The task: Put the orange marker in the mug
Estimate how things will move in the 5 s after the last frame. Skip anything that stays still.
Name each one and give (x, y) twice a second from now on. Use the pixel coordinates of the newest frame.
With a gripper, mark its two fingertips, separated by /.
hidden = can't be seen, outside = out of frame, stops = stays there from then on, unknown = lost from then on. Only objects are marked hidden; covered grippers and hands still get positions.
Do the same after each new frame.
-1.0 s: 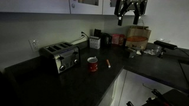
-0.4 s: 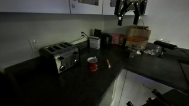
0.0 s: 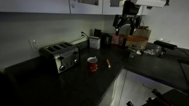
orange marker: (108, 63) (108, 63) (108, 63) (108, 63) (108, 63) (109, 63) (108, 58) (104, 53) (101, 51) (100, 52) (99, 52)
gripper: (130, 35)/(117, 35) (124, 52)/(113, 52) (119, 61)/(110, 61) (114, 62)/(106, 63) (112, 63)/(106, 63) (109, 63)/(107, 63) (109, 57)/(107, 57) (104, 52)/(102, 52) (100, 51)/(99, 51) (98, 52)/(98, 52) (98, 52)/(98, 52)

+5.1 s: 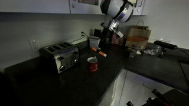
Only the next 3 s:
orange marker: (99, 52) (96, 50) (93, 47) (91, 49) (90, 52) (91, 57) (91, 64)
gripper: (98, 52)/(98, 52) (94, 50)/(94, 50) (92, 48)/(92, 48) (89, 49)/(90, 49) (88, 52)/(90, 53) (89, 55)/(90, 55) (89, 53)/(93, 55)

